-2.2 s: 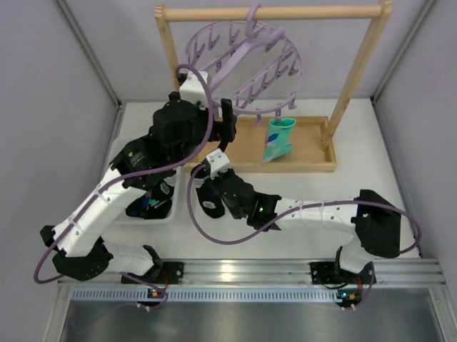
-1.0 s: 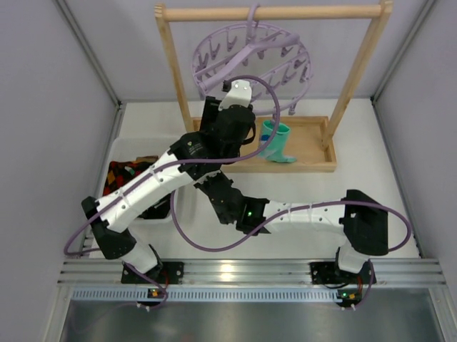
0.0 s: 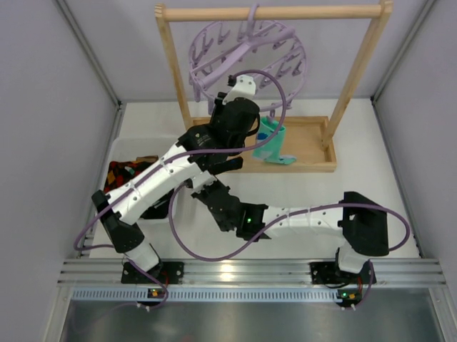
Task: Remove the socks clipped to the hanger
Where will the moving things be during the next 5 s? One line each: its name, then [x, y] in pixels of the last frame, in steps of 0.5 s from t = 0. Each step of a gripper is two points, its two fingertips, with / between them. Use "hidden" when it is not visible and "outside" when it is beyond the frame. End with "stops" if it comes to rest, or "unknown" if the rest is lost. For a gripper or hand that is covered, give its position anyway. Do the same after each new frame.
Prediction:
black sock with white markings: [221, 172] [218, 198] [189, 184] [165, 184] [156, 194] [156, 200] stops
mint green sock: [271, 142] [273, 142] [273, 142] [276, 141] [278, 141] [280, 140] [279, 141] [277, 141] [274, 141] [265, 138] [261, 139]
robot's left gripper: [216, 111]/[223, 113] [202, 112]/[228, 116] [143, 119]/[178, 116] [107, 128]/[142, 120] [101, 136]/[135, 126] [104, 138]/[138, 128] [105, 136]/[139, 127] [140, 131]/[174, 130] [150, 153]/[181, 158] [155, 150]/[186, 156] [156, 150]/[187, 156]
robot's right gripper: [203, 174]/[204, 173] [221, 193]/[222, 193] [198, 173]/[198, 173] [144, 151]/[144, 150] [156, 180]/[156, 180] [148, 179]/[159, 168] [183, 180]/[201, 158] [271, 173]/[293, 159] [271, 157]/[281, 147] [262, 150]/[278, 136] [258, 152]/[262, 148]

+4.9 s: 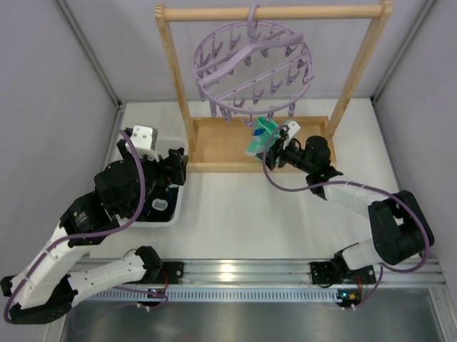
mint green sock: [263, 138] [246, 146] [234, 164] hidden [220, 153] hidden hidden [218, 180] [234, 206] [224, 194] [170, 171]
robot's left gripper: [156, 150]/[187, 156] [160, 132]/[191, 134] [212, 116]/[246, 122] [215, 117]/[248, 123] [217, 116]/[245, 121] [209, 117]/[233, 119] [207, 116]/[227, 118] [212, 115]/[219, 115] [208, 116]/[223, 117] [167, 122]/[201, 123] [116, 134]/[148, 125]
robot's right gripper: [257, 153]/[267, 143] [244, 154]/[244, 154] [230, 176]/[230, 176] [222, 172]/[223, 172] [218, 175]/[219, 174] [214, 175]/[215, 175] [212, 177]/[212, 177] [207, 182]/[208, 181] [229, 200]/[230, 199] [229, 193]/[229, 192] [159, 154]/[160, 154]

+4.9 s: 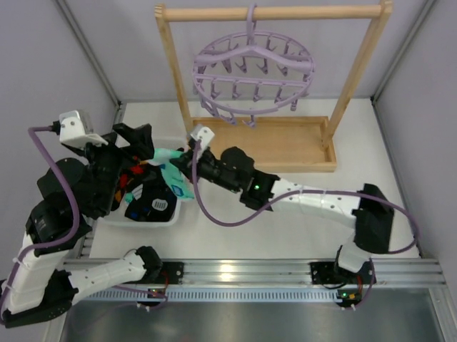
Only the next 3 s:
mint green sock: [172, 172] [154, 167] [154, 167] stops
robot's left gripper: [117, 132]/[149, 125] [93, 144]/[123, 127] [91, 144]/[121, 127] [107, 131]/[137, 119] [135, 153]/[163, 150] [135, 176]/[162, 174] [133, 177]/[160, 174]
robot's right gripper: [171, 159]/[171, 158] [149, 177]/[149, 177] [144, 174]/[155, 164] [193, 161]/[216, 144] [309, 158]/[340, 157] [346, 170]/[379, 173] [342, 172]/[376, 173]

